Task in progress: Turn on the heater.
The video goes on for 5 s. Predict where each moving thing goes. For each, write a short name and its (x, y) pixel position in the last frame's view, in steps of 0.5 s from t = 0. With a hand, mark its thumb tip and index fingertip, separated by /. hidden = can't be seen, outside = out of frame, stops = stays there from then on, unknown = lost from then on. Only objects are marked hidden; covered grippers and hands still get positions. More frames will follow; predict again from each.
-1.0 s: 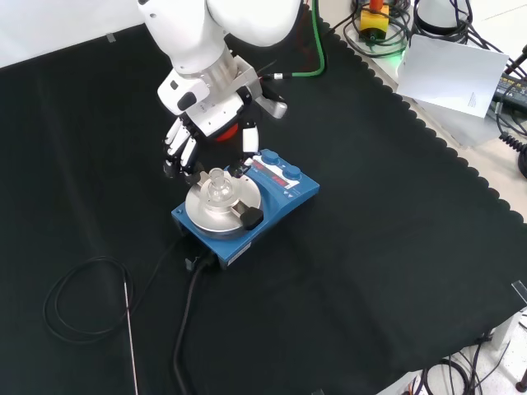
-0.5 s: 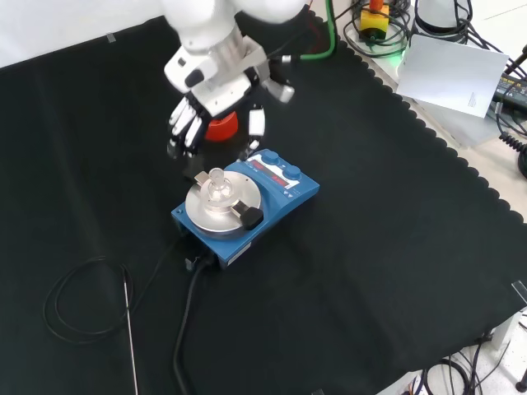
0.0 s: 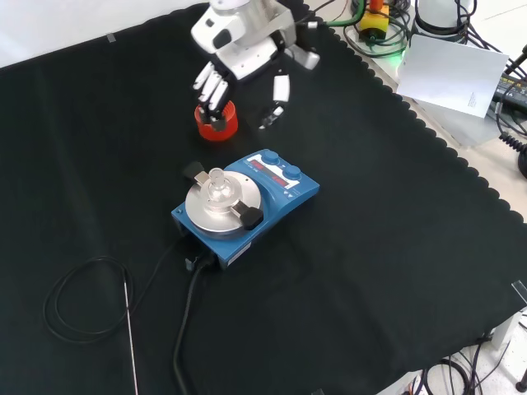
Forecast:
white five-fingered robot hand: (262, 127)/(219, 126) (291, 108)/(245, 108) (308, 104)/(265, 105) (322, 95)/(282, 103) (329, 104)/(282, 116) (332, 115)/(285, 137) (334, 128)/(290, 154) (335, 136)/(292, 166) (335, 138)/(292, 169) stops

